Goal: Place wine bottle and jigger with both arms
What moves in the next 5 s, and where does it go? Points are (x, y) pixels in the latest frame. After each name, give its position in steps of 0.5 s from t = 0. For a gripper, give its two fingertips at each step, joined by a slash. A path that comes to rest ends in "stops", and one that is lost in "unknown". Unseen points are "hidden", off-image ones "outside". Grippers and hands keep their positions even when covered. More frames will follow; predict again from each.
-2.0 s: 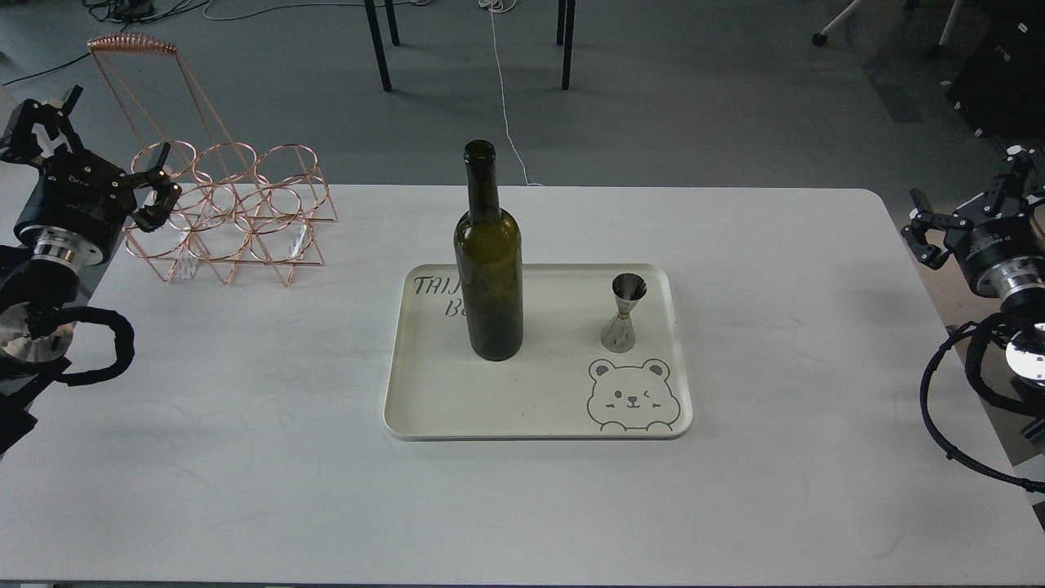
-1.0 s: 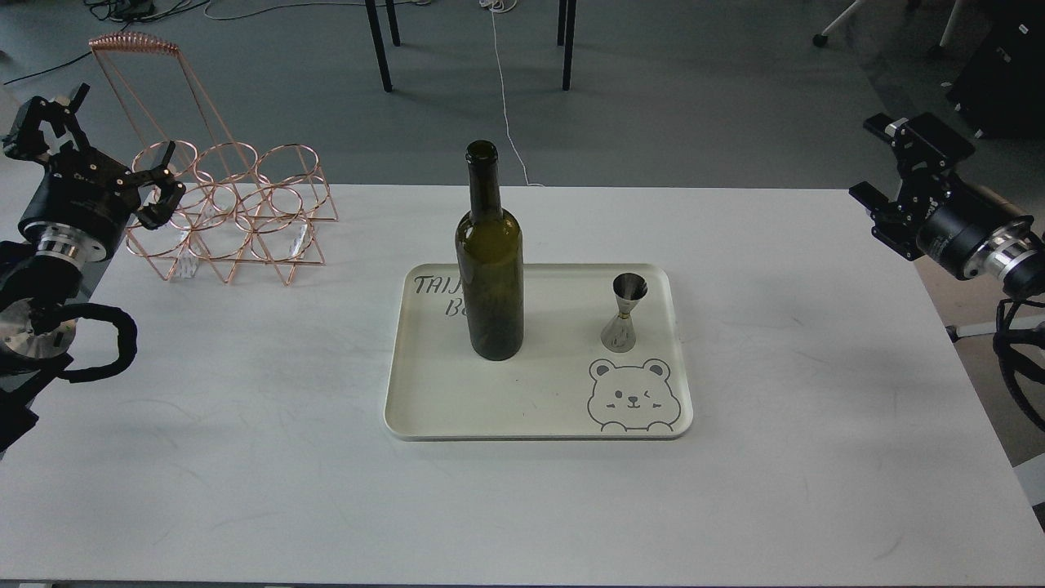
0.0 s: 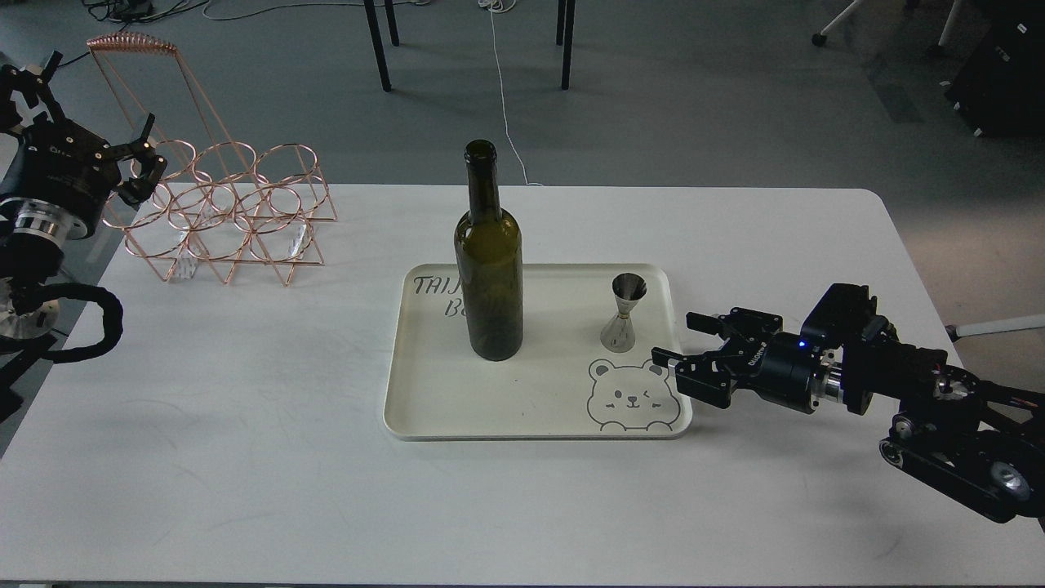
steel jigger: (624, 312) (623, 313) (622, 314) (658, 296) (792, 273) (831, 310) (820, 310) (812, 315) stops
robot's left gripper: (52, 60)/(140, 112) (23, 57)/(114, 110) outside/(92, 106) outside/(86, 98) outside/(88, 99) outside/(89, 91) outside/(89, 91) outside/(88, 90) outside/(59, 62) (123, 23)/(179, 108) (316, 185)/(286, 201)
robot's right gripper: (652, 356)/(682, 326) (605, 330)/(634, 300) (605, 312)/(608, 309) (630, 277)/(632, 275) (767, 242)/(770, 241) (806, 279)/(815, 276) (798, 286)/(820, 279) (787, 301)/(828, 285) (831, 250)/(883, 242) (934, 76)/(962, 114) (964, 18)/(948, 82)

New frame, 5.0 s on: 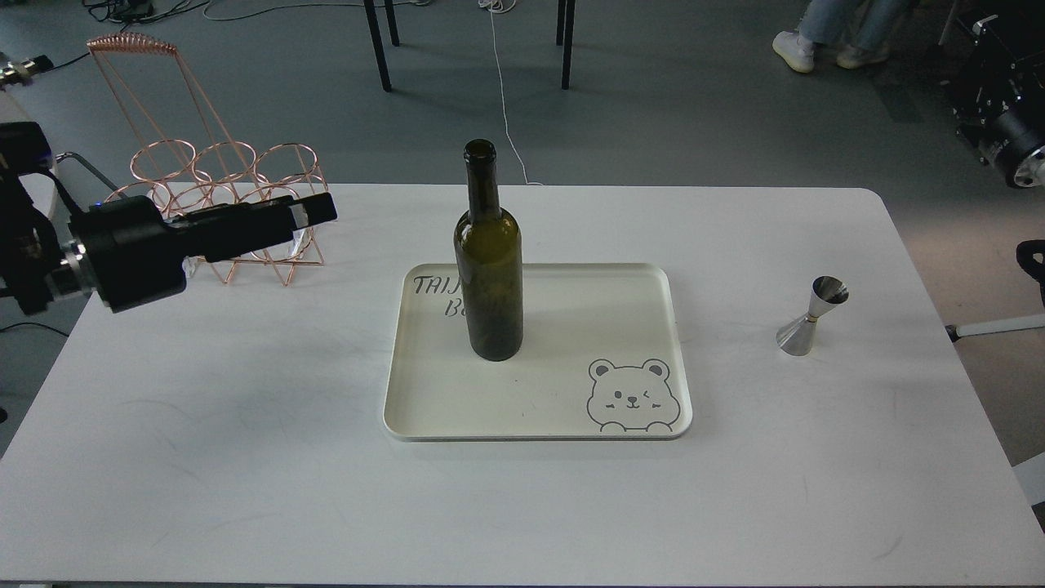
dark green wine bottle: (488, 261) (488, 261) (488, 261) (488, 261) (481, 245) (367, 151) (217, 108) (211, 109) (228, 111) stops
robot's left gripper: (329, 197)/(296, 204) (437, 253)/(391, 208) (495, 222)/(448, 181) (520, 198)/(489, 174) (498, 164)/(488, 157) (389, 52)/(378, 45) outside outside outside (209, 3)/outside outside

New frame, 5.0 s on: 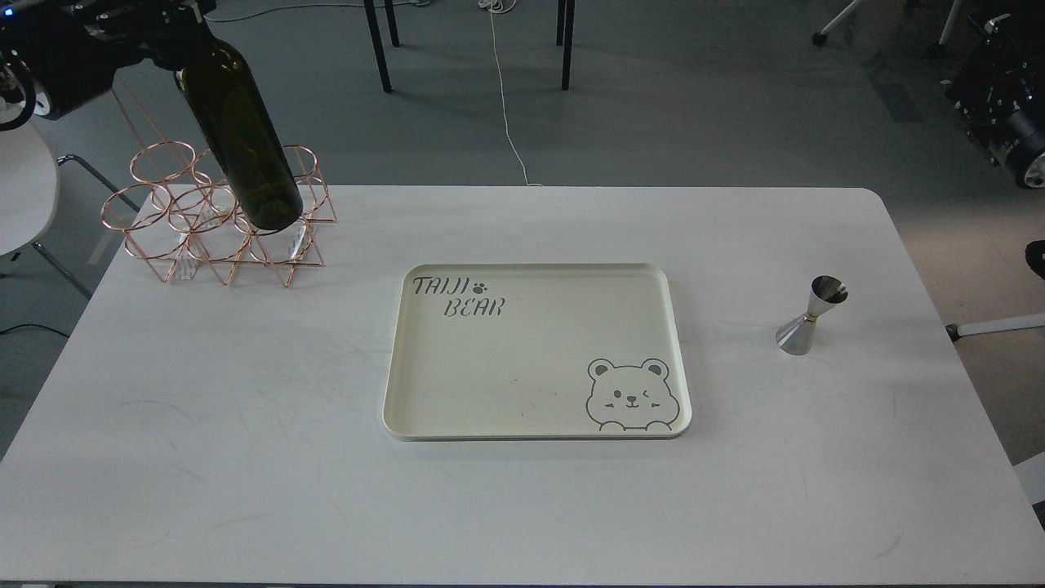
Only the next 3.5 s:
dark green wine bottle: (227, 111) (225, 111) (244, 136) (249, 170) (249, 183) stops
robot's left gripper: outside outside (238, 34)/(220, 28) (251, 86)/(216, 77) (242, 53)/(181, 49) outside outside/(37, 70) outside/(62, 146)
robot's right gripper: (978, 15)/(961, 81) (975, 17)/(958, 82) (975, 18)/(958, 83) (975, 17)/(957, 83) (976, 17)/(959, 82) (1012, 0)/(989, 69) outside/(1038, 117) outside/(1008, 169)

